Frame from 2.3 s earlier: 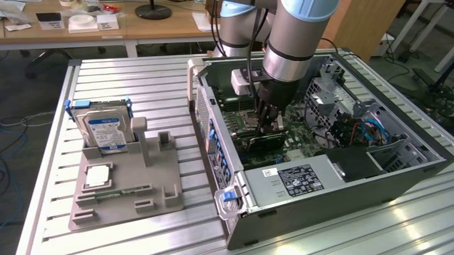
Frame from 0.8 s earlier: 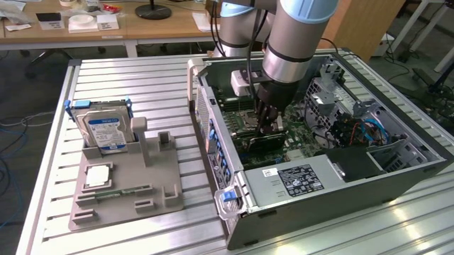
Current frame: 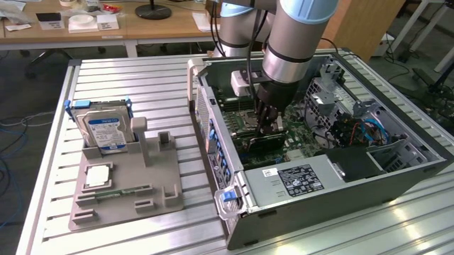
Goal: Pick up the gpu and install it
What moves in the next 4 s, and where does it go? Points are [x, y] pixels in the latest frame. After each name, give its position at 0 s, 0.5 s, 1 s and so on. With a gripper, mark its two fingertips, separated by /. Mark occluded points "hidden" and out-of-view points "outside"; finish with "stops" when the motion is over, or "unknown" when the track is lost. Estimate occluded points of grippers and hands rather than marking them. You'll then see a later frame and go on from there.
gripper: [259, 135]/[259, 135] [259, 135]/[259, 135] [259, 135]/[259, 135] [259, 135]/[259, 136] [259, 135]/[259, 136] [259, 134]/[259, 134] [260, 131]/[260, 131] [262, 127]/[262, 127] [263, 123]/[263, 123]

